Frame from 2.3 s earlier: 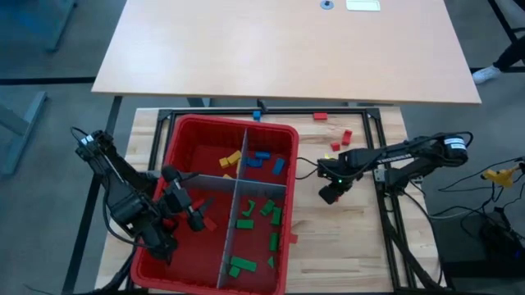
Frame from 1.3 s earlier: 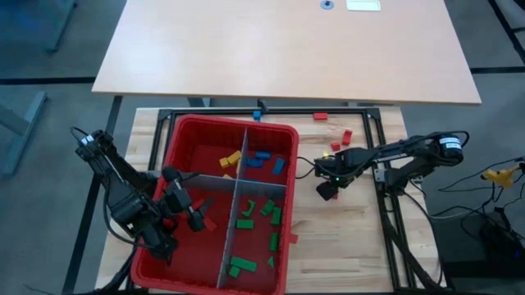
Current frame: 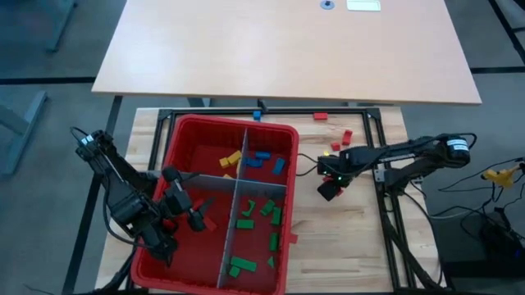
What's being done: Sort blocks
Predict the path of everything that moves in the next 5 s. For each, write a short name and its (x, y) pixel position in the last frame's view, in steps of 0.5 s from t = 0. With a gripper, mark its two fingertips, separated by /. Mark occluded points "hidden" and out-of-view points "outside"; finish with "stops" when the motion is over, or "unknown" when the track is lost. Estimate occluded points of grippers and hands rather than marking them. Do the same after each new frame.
long red block: (333, 185) (332, 174) (308, 162) (276, 179) (247, 194) (243, 195) (244, 196) (245, 200) stops
left gripper: (200, 174)/(213, 199) (201, 174)/(214, 198) (212, 175)/(226, 196) (217, 181)/(232, 199) (224, 186)/(238, 202) (230, 186)/(242, 207) (231, 185)/(242, 210) (226, 184)/(240, 213) (226, 186)/(240, 217) (232, 189)/(244, 221) (237, 192)/(247, 223)
right gripper: (329, 184)/(337, 188) (330, 170)/(336, 177) (308, 162)/(308, 169) (276, 177)/(277, 186) (247, 191)/(249, 200) (244, 192)/(246, 202) (245, 194)/(246, 203) (246, 196)/(248, 207) (247, 197)/(249, 210) stops

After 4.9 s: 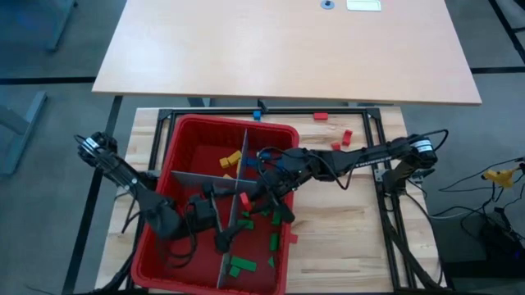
long red block: (246, 203) (245, 204) (244, 204) (232, 206) (203, 207) (215, 235) (225, 238) (225, 238) (225, 238) (223, 236) (221, 234)
green cylinder block: (274, 242) (274, 242) (274, 242) (274, 242) (274, 242) (276, 242) (278, 242) (278, 242) (278, 242) (276, 238) (270, 232)
left gripper: (236, 192)/(247, 224) (240, 195)/(248, 219) (243, 197)/(249, 214) (233, 199)/(237, 211) (202, 198)/(207, 211) (202, 193)/(208, 220) (199, 185)/(205, 213) (197, 187)/(198, 207) (194, 189)/(191, 200) (189, 193)/(185, 199) (185, 195)/(182, 201)
right gripper: (248, 198)/(250, 211) (247, 199)/(250, 212) (246, 199)/(250, 212) (252, 199)/(255, 213) (266, 199)/(270, 215) (285, 206)/(291, 220) (296, 197)/(299, 211) (300, 191)/(304, 203) (304, 184)/(308, 195) (301, 174)/(306, 182) (295, 161)/(298, 166)

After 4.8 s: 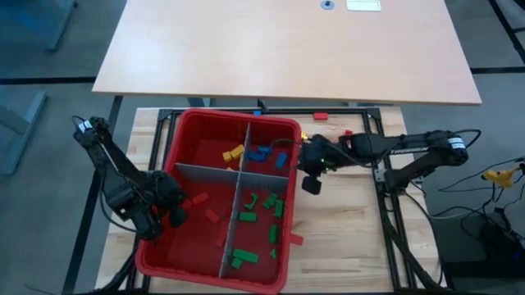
green cylinder block: (273, 234) (263, 230) (251, 229) (242, 227) stops
left gripper: (185, 195)/(182, 201) (185, 195)/(182, 201) (185, 195)/(182, 201) (186, 195)/(184, 201) (188, 193)/(186, 199) (190, 185)/(189, 189) (192, 170)/(191, 173) (193, 169)/(192, 172) stops
right gripper: (297, 166)/(301, 171) (292, 158)/(295, 163) (293, 156)/(296, 160) (296, 153)/(299, 158) (291, 150)/(295, 155) (308, 157)/(311, 161) (318, 178)/(321, 183) (311, 195)/(314, 203) (304, 213)/(307, 223) (298, 225)/(301, 238) (295, 230)/(296, 244)

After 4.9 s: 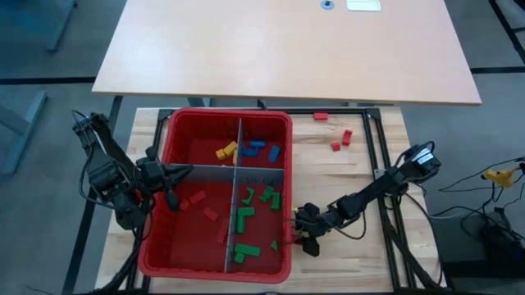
short red block: (296, 239) (296, 239) (296, 239) (296, 239) (298, 238) (305, 234) hidden hidden (323, 204) (315, 198) (310, 194)
left gripper: (194, 166)/(193, 169) (194, 167)/(193, 169) (194, 167)/(193, 170) (194, 167)/(193, 170) (194, 167)/(194, 170) (195, 167)/(194, 170) (195, 168)/(194, 170) (195, 169)/(194, 172) (198, 173)/(197, 178) (210, 185)/(209, 198) (236, 187)/(236, 215)
right gripper: (294, 229)/(296, 243) (295, 231)/(296, 244) (295, 232)/(295, 245) (296, 232)/(296, 245) (299, 232)/(298, 243) (310, 227)/(308, 238) (323, 218)/(322, 228) (325, 208)/(323, 219) (325, 200)/(323, 210) (317, 194)/(317, 205) (312, 190)/(311, 202)

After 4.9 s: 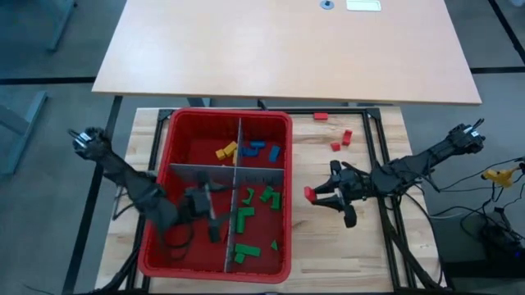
short red block: (310, 194) (308, 193) (299, 193) (281, 200) (264, 202) (262, 205) (253, 229) (252, 234) stops
left gripper: (231, 188)/(231, 216) (258, 183)/(260, 211) (275, 180)/(278, 208) (276, 182)/(279, 207) (276, 183)/(279, 208) (276, 187)/(279, 206) (278, 192)/(279, 199) (267, 193)/(267, 197) (241, 179)/(241, 183) (229, 168)/(229, 171) (225, 164)/(225, 167)
right gripper: (313, 190)/(312, 202) (309, 189)/(309, 201) (301, 188)/(300, 201) (282, 195)/(283, 207) (267, 197)/(267, 209) (264, 193)/(266, 210) (264, 190)/(266, 212) (272, 193)/(276, 211) (273, 186)/(278, 199) (270, 174)/(274, 182) (269, 175)/(271, 180)

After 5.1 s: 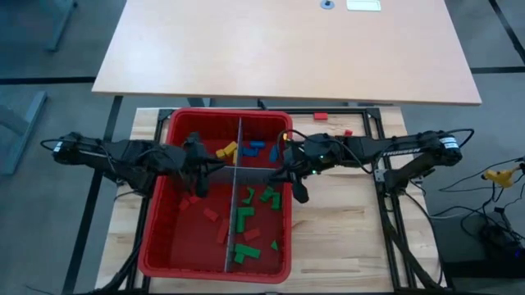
left gripper: (225, 163)/(225, 166) (225, 164)/(225, 167) (219, 164)/(219, 167) (202, 154)/(202, 157) stops
right gripper: (268, 176)/(271, 181) (262, 192)/(266, 198) (253, 199)/(264, 208) (247, 213)/(259, 220) (245, 222)/(259, 227) (244, 227)/(258, 229) (244, 229)/(258, 231) stops

